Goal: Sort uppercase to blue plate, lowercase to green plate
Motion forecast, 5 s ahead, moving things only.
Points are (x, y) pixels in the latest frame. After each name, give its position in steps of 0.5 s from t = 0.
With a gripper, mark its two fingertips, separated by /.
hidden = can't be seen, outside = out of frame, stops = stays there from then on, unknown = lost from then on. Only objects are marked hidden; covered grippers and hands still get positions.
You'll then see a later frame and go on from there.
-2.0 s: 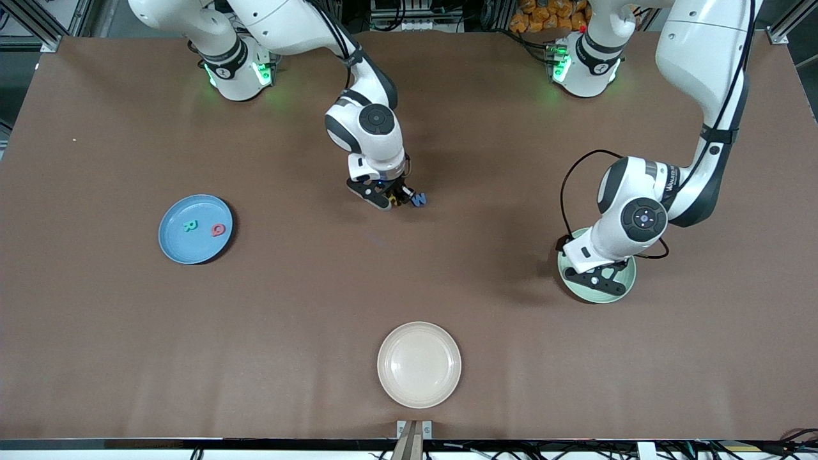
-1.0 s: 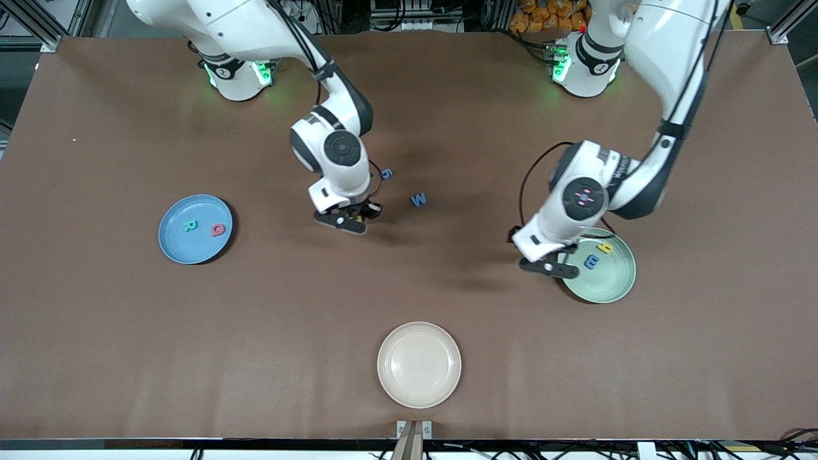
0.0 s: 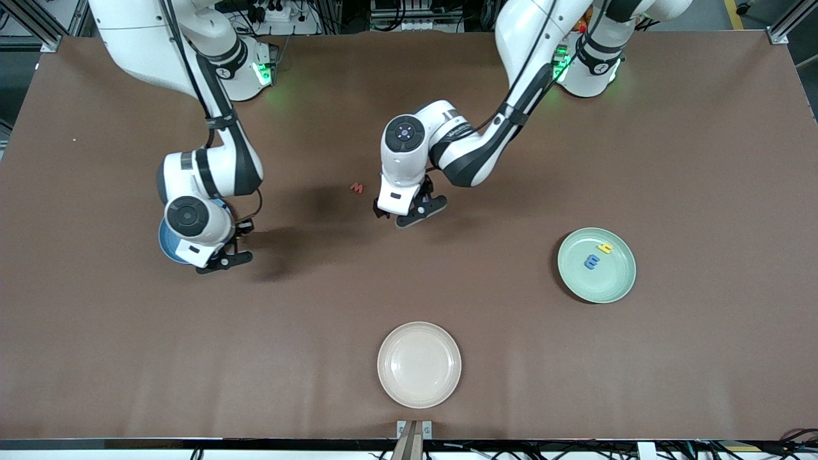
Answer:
robot's left gripper: (387, 215)/(417, 200) (367, 209)/(390, 187) (353, 202)/(375, 181) (351, 196)/(372, 174) (346, 194)/(367, 172) (345, 196)/(366, 175) (346, 194)/(363, 176) (348, 190)/(360, 178) (352, 190)/(358, 184) (378, 212)/(385, 205) (466, 241)/(476, 237)
robot's right gripper: (226, 236)/(238, 233) (202, 220)/(213, 216) (188, 215)/(211, 204) (202, 223)/(230, 210) (225, 227)/(253, 213) (229, 234)/(257, 219) (231, 236)/(259, 220) (231, 236)/(259, 221) (231, 236)/(259, 221) (242, 237)/(270, 222) (294, 235)/(324, 224)

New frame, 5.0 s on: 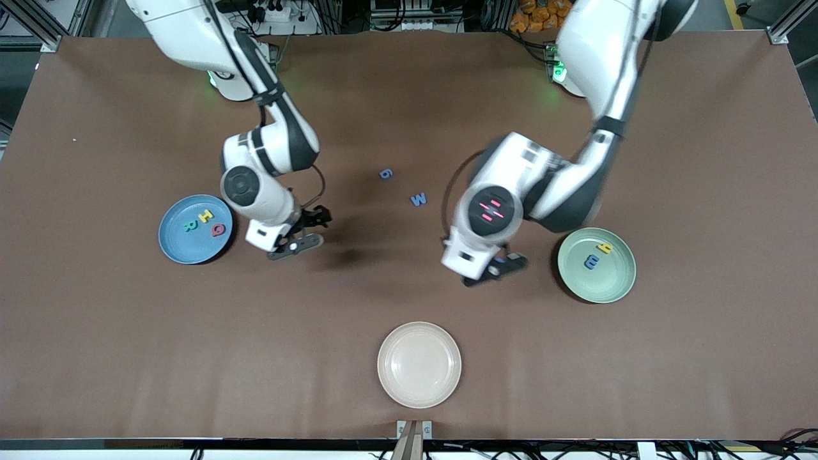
robot's left gripper: (465, 240)/(475, 236) (562, 266)/(573, 265) (576, 265)/(586, 266) (575, 267)/(607, 269) (583, 259)/(624, 264) (571, 248)/(612, 255) (570, 247)/(611, 254) (572, 247)/(612, 254) (568, 245)/(608, 252) (542, 239)/(581, 248) (453, 204)/(490, 209)
robot's right gripper: (293, 235)/(323, 224) (347, 225)/(377, 214) (392, 216)/(421, 202) (402, 215)/(429, 202) (403, 207)/(428, 194) (406, 203)/(430, 191) (409, 203)/(425, 195) (412, 202)/(425, 195) (404, 210)/(416, 203) (350, 239)/(362, 230) (260, 255)/(272, 245)

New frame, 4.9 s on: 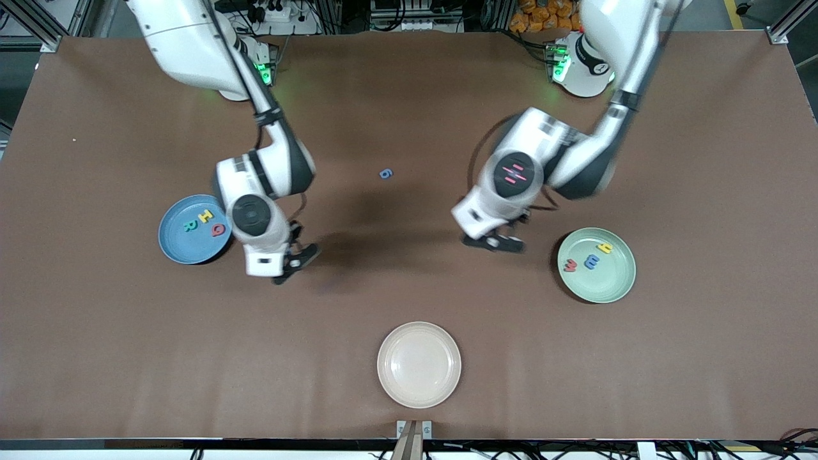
robot's left gripper: (470, 214)/(507, 219) (398, 175)/(431, 186) (384, 174)/(406, 197) (379, 162)/(397, 187) (380, 164)/(396, 188) (380, 164)/(395, 187) (381, 165)/(396, 187) (380, 163)/(395, 184) (380, 161)/(393, 180) (383, 168)/(392, 180) (402, 199)/(408, 205)
robot's right gripper: (275, 255)/(287, 245) (214, 233)/(225, 223) (179, 207)/(191, 198) (177, 207)/(196, 192) (169, 212)/(194, 198) (132, 220)/(167, 209) (75, 211)/(124, 208) (49, 209)/(102, 209) (20, 198)/(74, 200) (25, 185)/(78, 185) (30, 180)/(82, 180)

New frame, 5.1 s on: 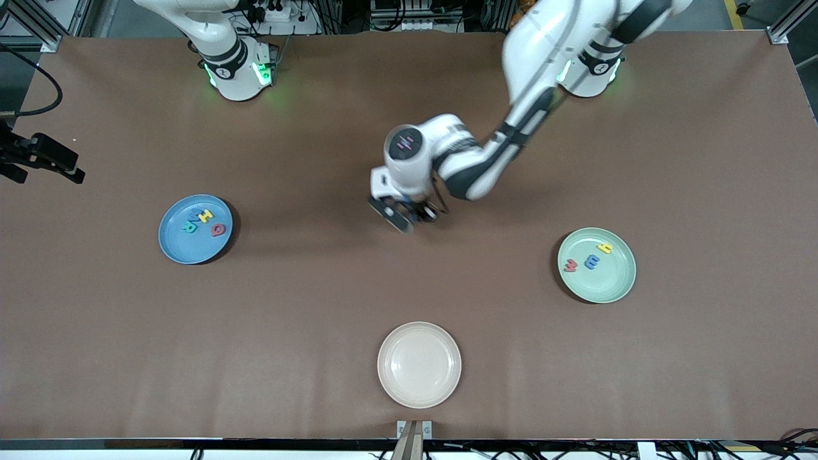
robot's left gripper: (412, 211)/(419, 217) (542, 260)/(553, 263) (601, 267)/(613, 271) (607, 274)/(648, 287) (646, 222)/(698, 233) (688, 182)/(739, 186) (672, 171)/(728, 175) (670, 160)/(728, 161) (683, 157)/(738, 156) (678, 156)/(732, 156) (675, 157)/(730, 157)

